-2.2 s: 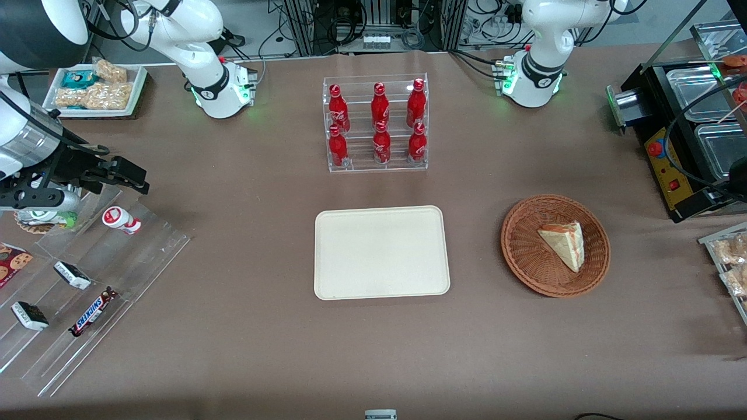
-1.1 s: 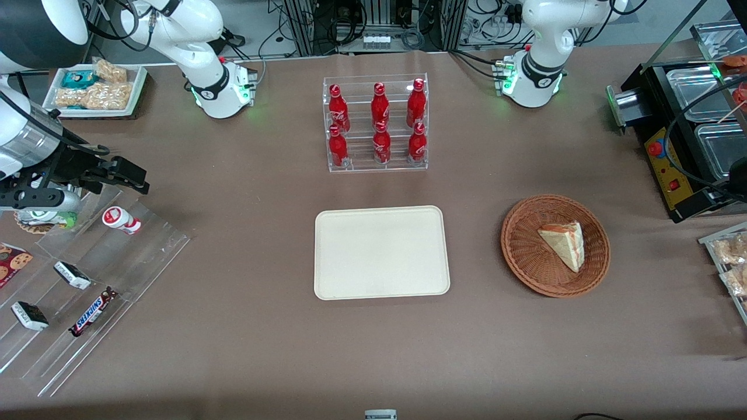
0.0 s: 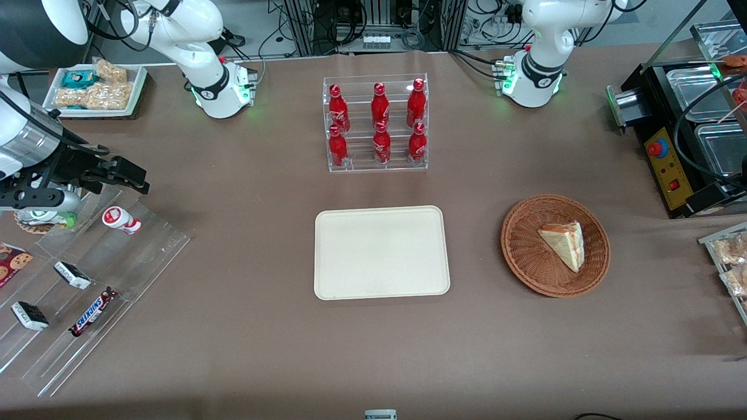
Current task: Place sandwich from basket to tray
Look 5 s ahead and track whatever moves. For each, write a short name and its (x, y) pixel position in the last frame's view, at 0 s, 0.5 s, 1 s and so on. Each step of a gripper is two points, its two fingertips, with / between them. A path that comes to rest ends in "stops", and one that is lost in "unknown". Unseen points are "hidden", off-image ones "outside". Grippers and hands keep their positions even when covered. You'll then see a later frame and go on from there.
triangular sandwich: (565, 244) (565, 244) (565, 244) (565, 244) (565, 244) (565, 244) (566, 247) (567, 249) (543, 250) (479, 247) (433, 247)
gripper: (684, 212)/(725, 197) (676, 211)/(717, 197) (627, 233)/(659, 215) (593, 250)/(615, 228) (579, 246)/(599, 224) (570, 248)/(589, 226) (563, 246)/(581, 227) (567, 242)/(572, 237) (558, 246)/(563, 243) (475, 235)/(481, 234) (427, 228)/(432, 227)

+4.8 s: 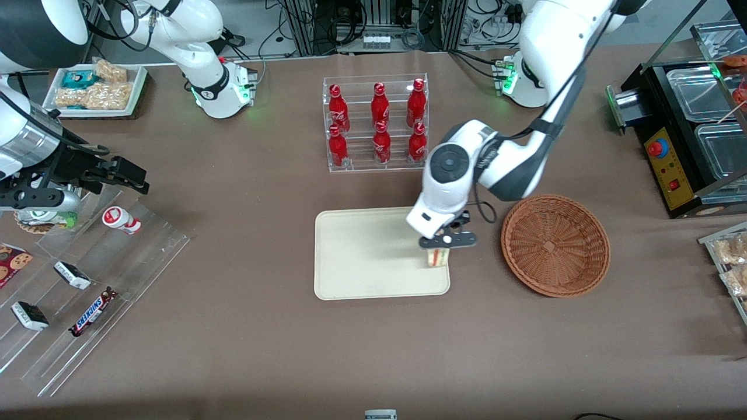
triangular sandwich: (438, 246) (424, 247) (410, 249) (400, 250) stops
gripper: (438, 231)/(444, 230) (409, 233)/(414, 233) (398, 238)/(404, 237) (390, 243)/(413, 241) (471, 253)/(507, 236) (575, 223)/(611, 207) (596, 196)/(634, 182) (628, 177)/(666, 165) (637, 172)/(679, 165) (645, 185)/(689, 179) (647, 184)/(691, 178)

